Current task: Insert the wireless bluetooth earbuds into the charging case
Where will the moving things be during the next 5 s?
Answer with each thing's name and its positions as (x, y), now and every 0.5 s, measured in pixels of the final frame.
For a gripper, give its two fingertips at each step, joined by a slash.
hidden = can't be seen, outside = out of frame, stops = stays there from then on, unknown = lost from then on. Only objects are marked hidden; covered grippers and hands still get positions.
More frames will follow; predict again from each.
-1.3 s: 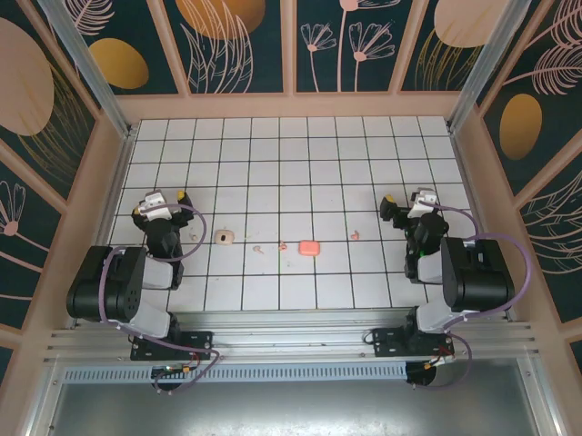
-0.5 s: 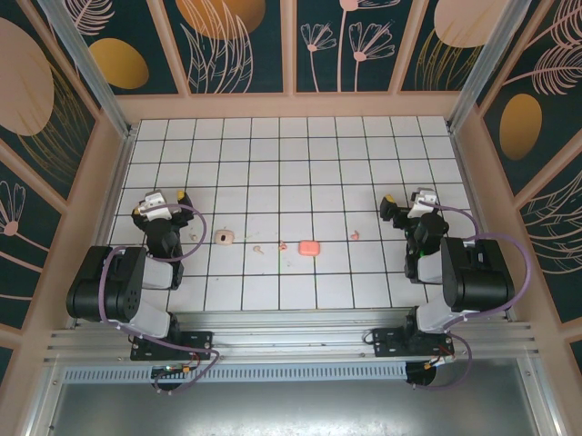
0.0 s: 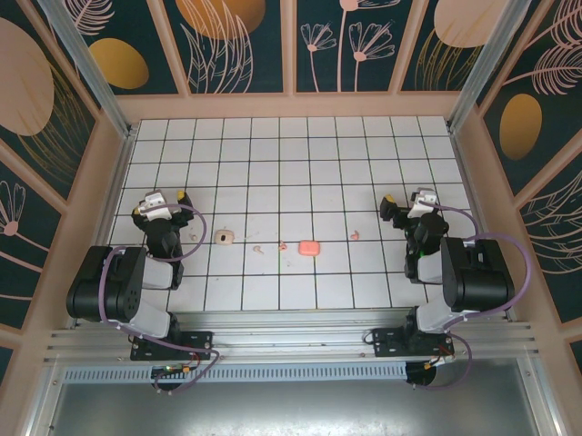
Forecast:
pink charging case: (309, 248) (309, 248) (309, 248) (309, 248) (309, 248) (310, 249) (310, 249) (310, 249) hidden hidden (268, 167)
robot's left gripper: (145, 203)/(177, 193) (148, 190)/(175, 182) (170, 179)/(192, 174) (190, 202)/(210, 197) (190, 202)/(211, 197) (191, 203)/(211, 198) (192, 204)/(211, 198) (200, 193)/(217, 190) (220, 174)/(234, 180) (237, 172)/(250, 184) (249, 171)/(261, 185)
robot's right gripper: (390, 196)/(420, 198) (390, 183)/(420, 185) (347, 178)/(377, 183) (310, 229)/(334, 235) (297, 238)/(322, 241) (300, 243)/(322, 245) (302, 248)/(321, 250) (295, 228)/(312, 231) (279, 176)/(292, 183) (274, 158)/(283, 165) (266, 160)/(274, 166)

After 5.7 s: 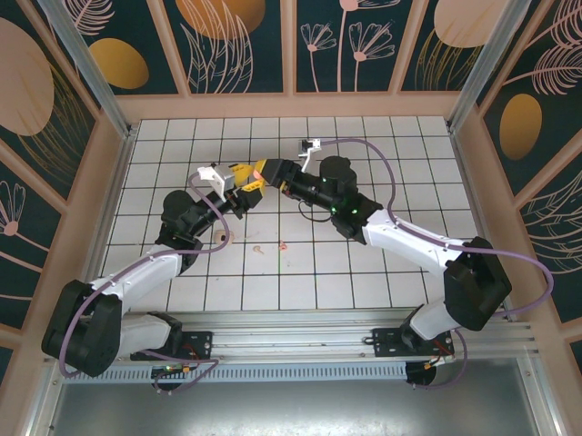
pink charging case: (260, 173) (258, 174) (259, 173) (262, 171) (263, 170) (264, 169) (266, 170) (269, 172) (271, 175) (275, 177) (288, 183)
robot's left gripper: (253, 168)/(264, 179) (255, 169)/(264, 179) (260, 173)/(264, 177) (265, 174)/(268, 177) (269, 176)/(271, 180) (269, 174)/(270, 177) (264, 171)/(265, 175) (268, 172)/(268, 177) (271, 175)/(271, 179) (273, 169)/(275, 184) (270, 182)/(275, 202)
robot's right gripper: (259, 166)/(267, 172) (256, 169)/(264, 175) (254, 170)/(267, 176) (290, 158)/(305, 156) (296, 169)/(308, 155) (299, 174)/(307, 156) (300, 177)/(304, 157) (288, 182)/(286, 163) (281, 184)/(278, 172) (281, 182)/(280, 177) (294, 190)/(294, 184)

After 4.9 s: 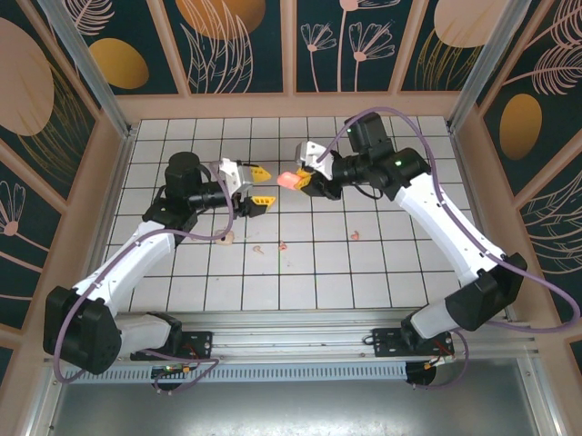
pink charging case: (290, 181) (280, 194) (278, 197) (276, 199) (277, 200) (278, 201) (281, 198) (284, 197) (285, 197) (263, 196) (257, 196)
robot's left gripper: (271, 178)/(275, 197) (271, 190)/(274, 208) (274, 195)/(276, 209) (276, 197)/(277, 209) (276, 199)/(277, 207) (276, 200)/(277, 206) (278, 198)/(279, 203) (281, 200)/(281, 206) (282, 201)/(282, 206) (263, 201)/(264, 205) (247, 202)/(249, 205)
robot's right gripper: (297, 185)/(297, 180) (288, 198)/(288, 193) (285, 201)/(285, 195) (285, 202)/(285, 197) (285, 204)/(285, 199) (285, 207)/(285, 197) (288, 203)/(289, 190) (291, 192)/(294, 179) (300, 190)/(304, 172) (306, 179)/(314, 167) (303, 217)/(316, 217)

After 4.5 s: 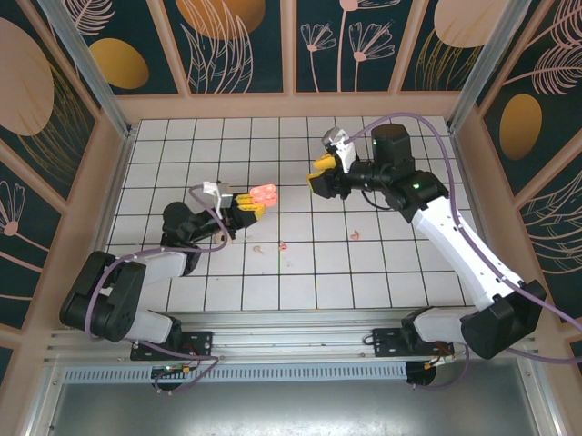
pink charging case: (263, 196) (257, 196) (251, 196) stops
robot's left gripper: (262, 201)/(264, 205) (247, 202)/(249, 205) (249, 201)/(251, 204) stops
robot's right gripper: (306, 179)/(314, 167) (304, 218)/(317, 218) (340, 228)/(354, 231) (333, 224)/(348, 224) (338, 230)/(352, 229) (346, 245)/(360, 244) (348, 230)/(362, 229) (349, 236)/(362, 236) (350, 241)/(361, 241) stops

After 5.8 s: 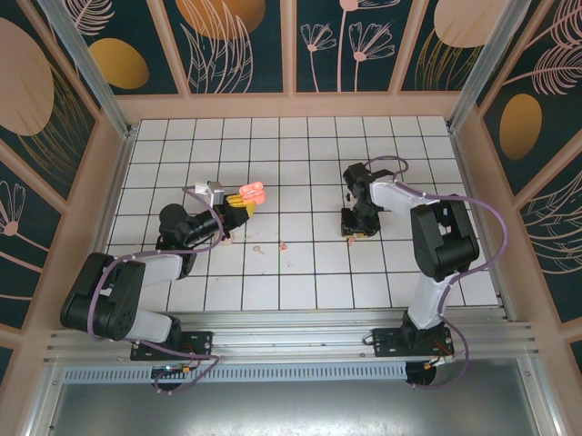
pink charging case: (252, 193) (252, 193) (252, 193) (258, 195) (265, 195) (271, 194) (276, 193) (278, 192) stops
robot's left gripper: (251, 200)/(253, 202) (251, 200)/(253, 202) (251, 200)/(253, 202) (252, 199)/(254, 202) (270, 200)/(272, 204) (273, 198)/(275, 203) (275, 197)/(277, 201) (275, 196)/(277, 200) stops
robot's right gripper: (348, 236)/(358, 236) (347, 236)/(356, 236) (347, 238)/(355, 238) (348, 238)/(354, 238) (317, 194)/(324, 194) (290, 186)/(296, 184) (290, 185)/(296, 183) (289, 184)/(295, 183) (288, 184)/(294, 183) (282, 189)/(293, 186) (283, 184)/(300, 179)

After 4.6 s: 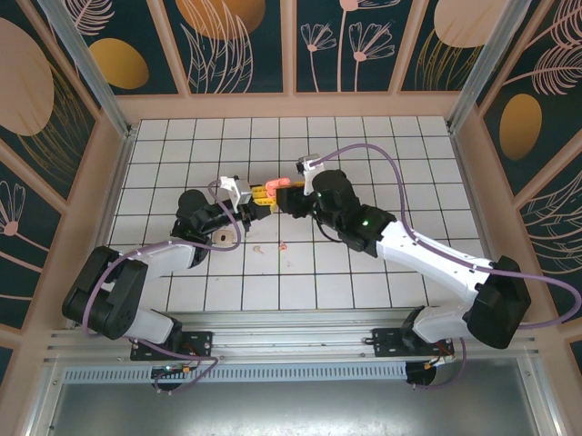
robot's right gripper: (279, 190)/(294, 186) (284, 182)/(301, 178) (302, 169)/(314, 169) (311, 169)/(318, 171) (309, 171)/(313, 174) (301, 176)/(304, 179) (294, 181)/(296, 183) (294, 180)/(296, 182) (295, 181)/(297, 182) (295, 182)/(300, 185) (300, 178)/(307, 176)

